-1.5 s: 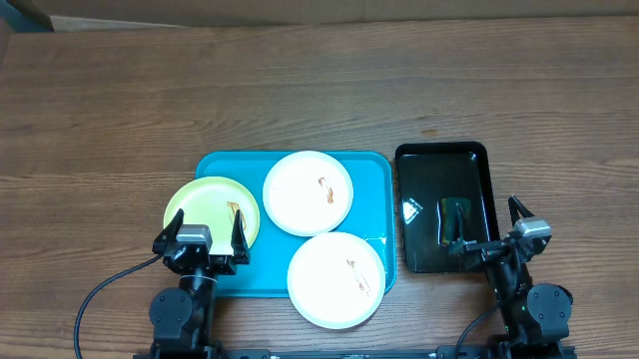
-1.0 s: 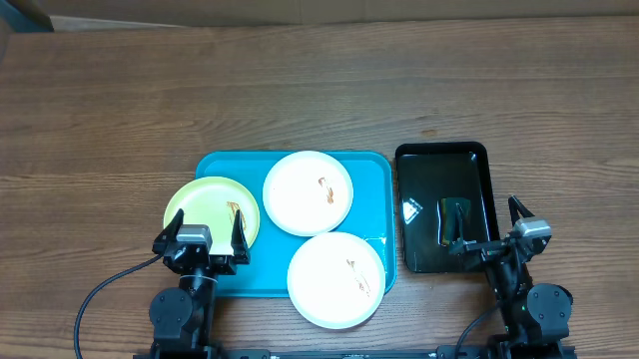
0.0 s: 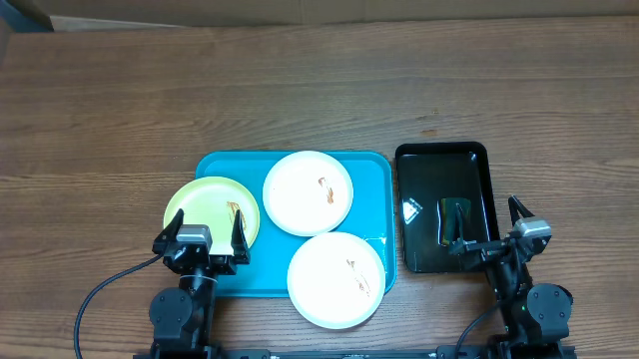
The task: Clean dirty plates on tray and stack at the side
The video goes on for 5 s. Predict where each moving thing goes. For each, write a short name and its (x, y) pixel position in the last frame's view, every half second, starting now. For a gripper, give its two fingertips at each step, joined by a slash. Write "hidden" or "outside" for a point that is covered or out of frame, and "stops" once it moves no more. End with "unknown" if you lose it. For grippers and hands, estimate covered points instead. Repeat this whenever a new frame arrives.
robot's left gripper: (184, 211)/(237, 212) (184, 211)/(237, 212) (184, 211)/(237, 212) (184, 211)/(237, 212) (184, 211)/(237, 212) (184, 210)/(237, 212) (191, 215)/(245, 222) (215, 183)/(266, 175) (253, 181)/(265, 178) (256, 185)/(273, 183) (261, 195)/(274, 194)
robot's right gripper: (457, 206)/(509, 198) (457, 206)/(509, 198) (457, 206)/(509, 198) (457, 208)/(504, 205) (470, 194)/(525, 203) (451, 192)/(503, 206) (453, 190)/(507, 204) stops

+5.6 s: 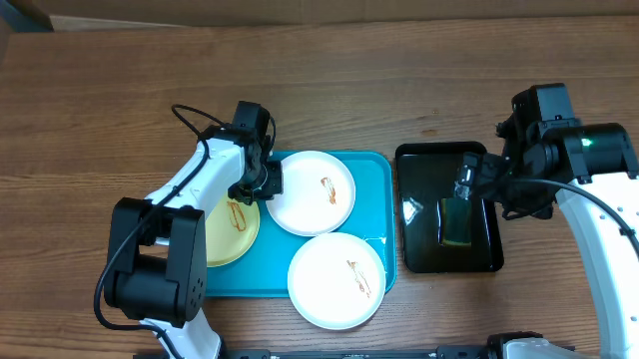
robot's right gripper: (456, 189)/(510, 201) (460, 185)/(516, 196) (453, 181)/(504, 199) (449, 205)/(496, 224) (433, 230)/(468, 240) (448, 237)/(449, 237) (430, 210)/(475, 221) (437, 201)/(473, 210) (450, 208)/(458, 210) (440, 221)/(475, 229) (434, 228)/(474, 236)

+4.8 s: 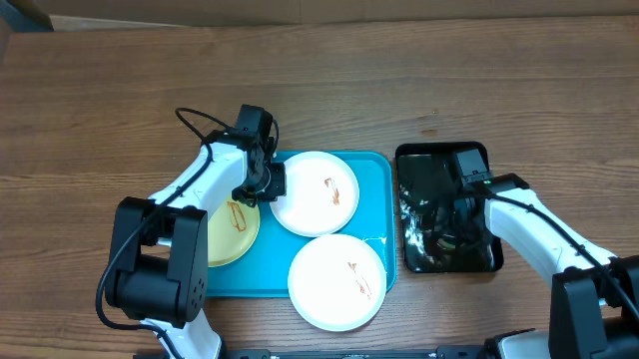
green and yellow sponge: (450, 227) (451, 227) (449, 213) (449, 210) (447, 206) (451, 203) (383, 180) (344, 183) (336, 191) stops
robot's right gripper: (453, 231)/(454, 231) (443, 222)/(457, 225) (448, 204)/(448, 204) (449, 202)/(449, 202) (446, 199)/(446, 199) (451, 196)/(451, 196) (383, 166)/(383, 166) (341, 176)/(341, 176) (336, 184)/(351, 176) (335, 184)/(351, 175) (335, 182)/(344, 176)

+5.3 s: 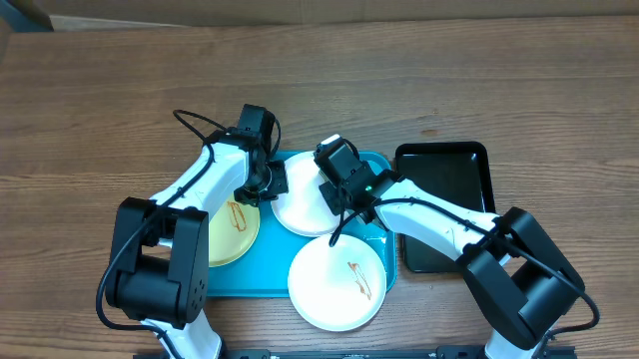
white plate with short red smear: (315, 193) (315, 193) (315, 193) (315, 193) (315, 193) (315, 193) (315, 193) (315, 193) (314, 180) (316, 132) (326, 141)
green and yellow sponge: (334, 190) (333, 192) (328, 195) (318, 196) (354, 171) (436, 192) (443, 213) (453, 217) stops
robot's left gripper: (273, 194)/(273, 194) (273, 194)/(273, 194) (273, 194)/(273, 194) (273, 194)/(273, 194) (273, 194)/(273, 194) (273, 194)/(273, 194) (272, 194)/(273, 194) (273, 194)/(273, 194) (272, 182)/(272, 182) (270, 137)/(270, 137) (284, 141)/(284, 141)
robot's right gripper: (340, 182)/(341, 182) (339, 187)/(339, 187) (329, 197)/(329, 197) (308, 197)/(308, 197) (360, 166)/(360, 166) (444, 192)/(444, 192) (431, 212)/(468, 220) (427, 207)/(472, 218) (426, 201)/(471, 211) stops

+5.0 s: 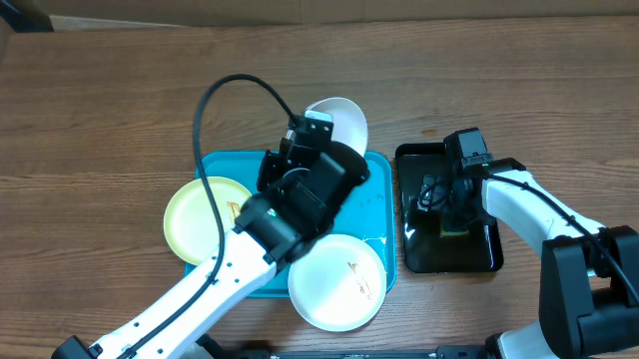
white plate with short red smear: (326, 141) (327, 136) (339, 134) (344, 131) (337, 119) (288, 108) (218, 123) (148, 153) (121, 166) stops
robot's left gripper: (284, 141)/(284, 141) (298, 136)/(298, 136) (316, 125)/(316, 125) (320, 126)/(320, 126) (307, 115)/(308, 115) (259, 106)/(259, 106) (103, 140)/(104, 140) (81, 189)/(81, 188) (98, 204)/(122, 165) (176, 196)/(213, 174) (255, 251)/(291, 247)

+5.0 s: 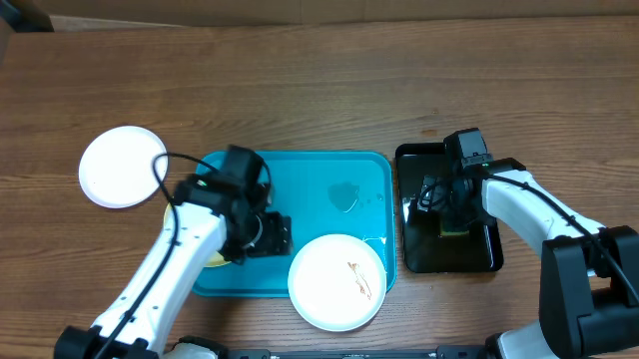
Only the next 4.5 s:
white plate with long red smear: (336, 282) (336, 282) (343, 280) (335, 233) (326, 203) (323, 207) stops
robot's left gripper: (255, 251)/(291, 247) (277, 294)/(304, 291) (298, 290)/(298, 290) (289, 253)/(289, 253) (276, 210)/(276, 210) (265, 212)/(284, 210) (276, 213)/(283, 212) stops
robot's right gripper: (426, 201)/(471, 212) (426, 201)/(471, 212) (426, 201)/(471, 212) (426, 201)/(471, 212) (426, 201)/(471, 212) (426, 201)/(471, 212) (426, 199)/(470, 209) (432, 225)/(478, 233) (450, 219)/(454, 220) (436, 229)/(469, 234)

